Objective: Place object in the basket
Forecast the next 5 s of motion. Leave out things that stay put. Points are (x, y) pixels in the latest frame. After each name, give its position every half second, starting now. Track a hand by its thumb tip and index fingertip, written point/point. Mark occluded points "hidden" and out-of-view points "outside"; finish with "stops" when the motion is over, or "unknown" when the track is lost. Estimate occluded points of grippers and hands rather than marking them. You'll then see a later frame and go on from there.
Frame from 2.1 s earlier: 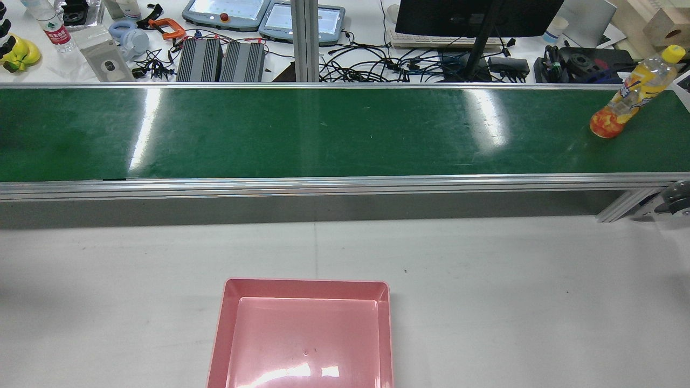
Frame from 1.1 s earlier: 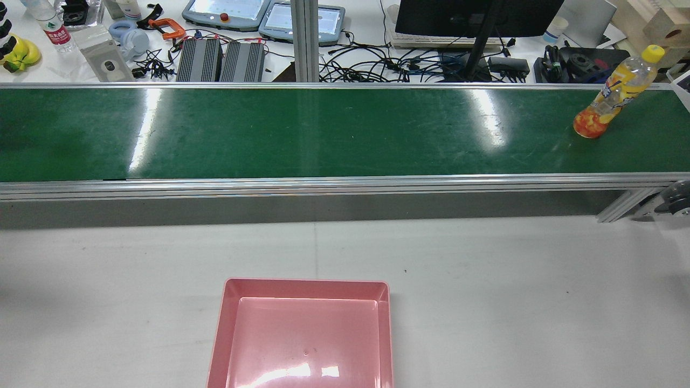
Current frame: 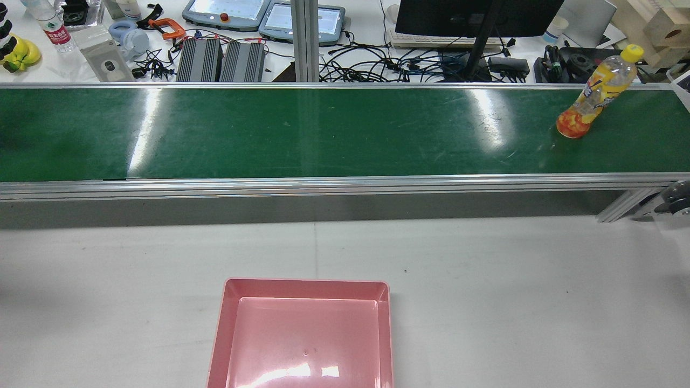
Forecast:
orange drink bottle with yellow cap: (599, 93) (590, 92) (580, 92) (571, 92) (561, 92) (552, 92) (542, 92) (533, 92) (524, 92) (514, 92) (505, 92)

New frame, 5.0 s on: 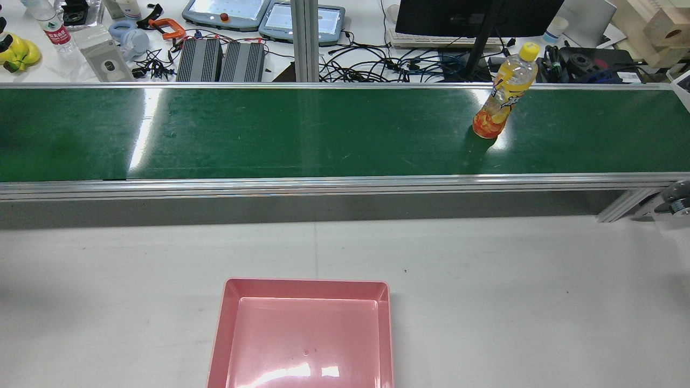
orange drink bottle with yellow cap: (506, 92) (497, 92) (486, 92) (476, 91) (467, 91) (457, 91) (447, 91) (437, 91) (428, 91) (418, 91) (409, 91)

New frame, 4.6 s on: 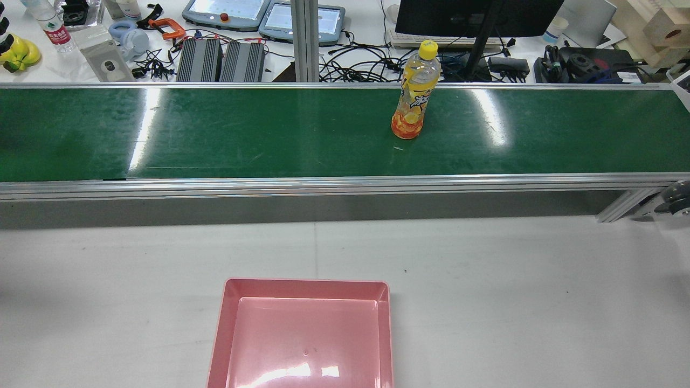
orange drink bottle with yellow cap: (416, 91) (406, 91) (396, 91) (386, 91) (376, 91) (366, 91) (356, 90) (345, 89) (336, 89) (326, 89) (316, 89)
five-fingered robot hand: outside outside outside outside outside outside outside outside outside (77, 109)/(77, 10) (132, 114)/(129, 19)

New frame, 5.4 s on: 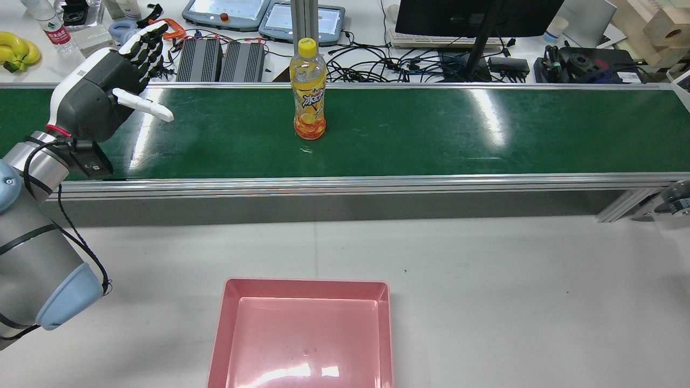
orange drink bottle with yellow cap: (308, 89) (298, 89) (287, 89) (277, 89) (267, 89) (257, 89) (248, 89) (245, 88) (246, 81) (259, 89) (271, 142)
five-fingered robot hand: (171, 117)/(166, 25) (197, 117)/(192, 30) (223, 117)/(218, 35) (239, 117)/(236, 36) (249, 117)/(247, 35) (259, 118)/(258, 34) (263, 121)/(265, 43) (262, 118)/(270, 57) (273, 89)/(270, 49) (290, 93)/(286, 59) (292, 164)/(301, 116)

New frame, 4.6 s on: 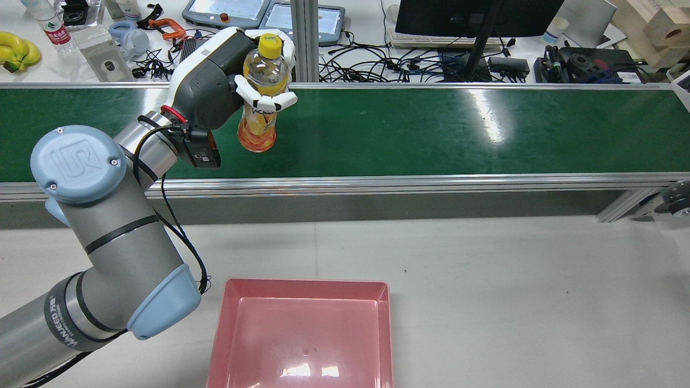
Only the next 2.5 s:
orange drink bottle with yellow cap: (263, 93) (273, 159) (284, 225) (296, 289) (334, 331) (354, 367)
five-fingered robot hand: (294, 97)/(291, 63) (292, 186)/(304, 133) (289, 276)/(318, 204) (287, 358)/(332, 267) (296, 365)/(360, 236) (297, 364)/(360, 213)

